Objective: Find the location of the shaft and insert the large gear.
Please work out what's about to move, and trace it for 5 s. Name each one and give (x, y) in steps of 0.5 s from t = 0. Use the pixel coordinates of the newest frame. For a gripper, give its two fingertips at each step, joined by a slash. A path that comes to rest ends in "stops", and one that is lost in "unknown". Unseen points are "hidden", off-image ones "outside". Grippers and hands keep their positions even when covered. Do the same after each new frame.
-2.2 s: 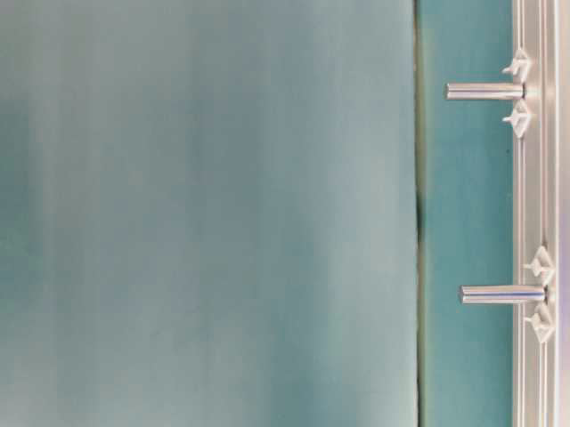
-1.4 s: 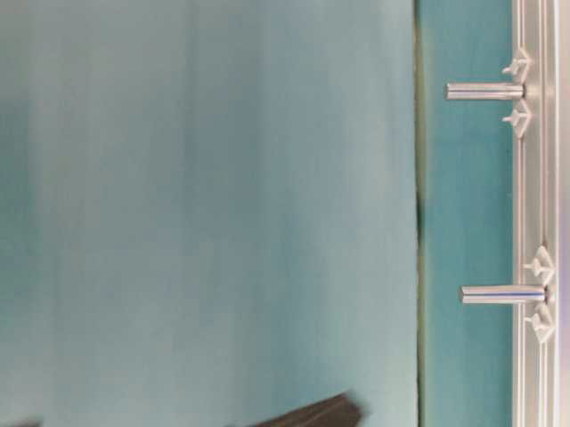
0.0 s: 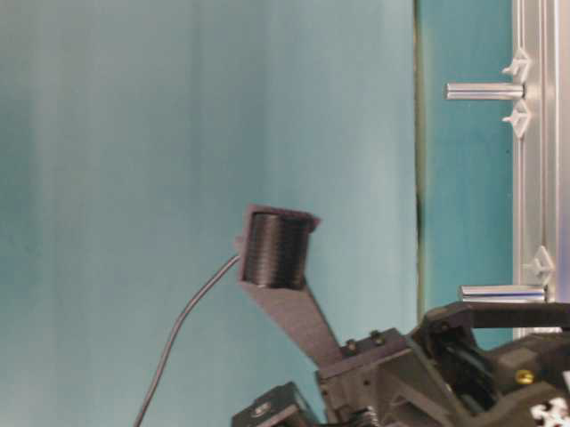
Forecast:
large blue gear: hidden hidden hidden hidden hidden hidden (425, 149) (434, 74) (449, 73) (448, 75) (445, 88)
black robot gripper: outside outside outside outside outside outside (418, 154)/(396, 150) (436, 71)/(413, 75) (449, 71)/(426, 75) (445, 72)/(422, 76) (442, 84)/(420, 88)

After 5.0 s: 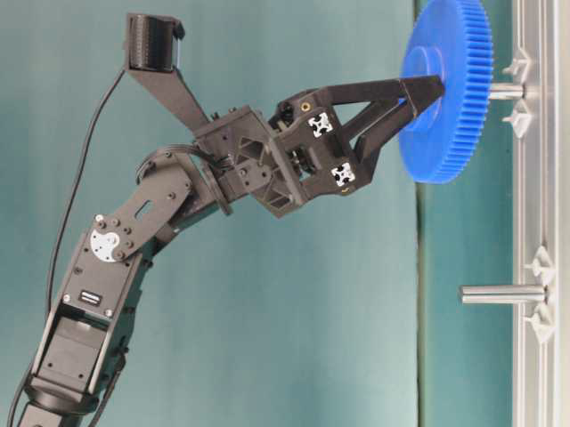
large blue gear: (445, 88) (445, 88) (465, 89) (490, 89) (506, 90) stops
black robot gripper: (442, 85)/(419, 88) (442, 84)/(417, 89) (431, 77)/(406, 86) (417, 70)/(392, 83) (410, 66)/(384, 82) (404, 80)/(378, 94) (372, 116)/(350, 124) (308, 164)/(295, 166) (259, 226)/(249, 223) (231, 278)/(223, 271) (230, 337)/(226, 317)

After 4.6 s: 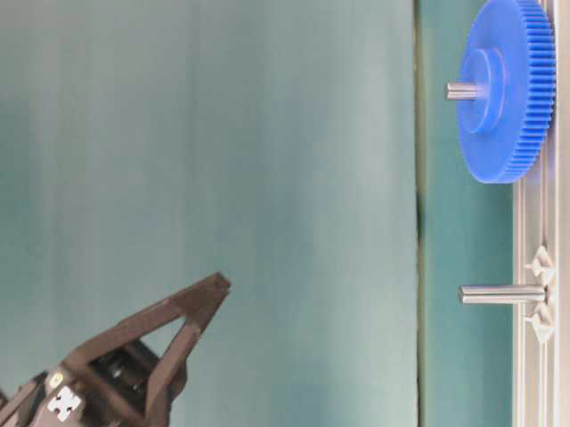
black robot gripper: (227, 286)/(219, 278) (231, 350)/(227, 327) (231, 379)/(227, 350) (231, 408)/(227, 373) (230, 421)/(227, 385) (227, 425)/(226, 393) (215, 425)/(220, 407) (206, 425)/(212, 420) stops

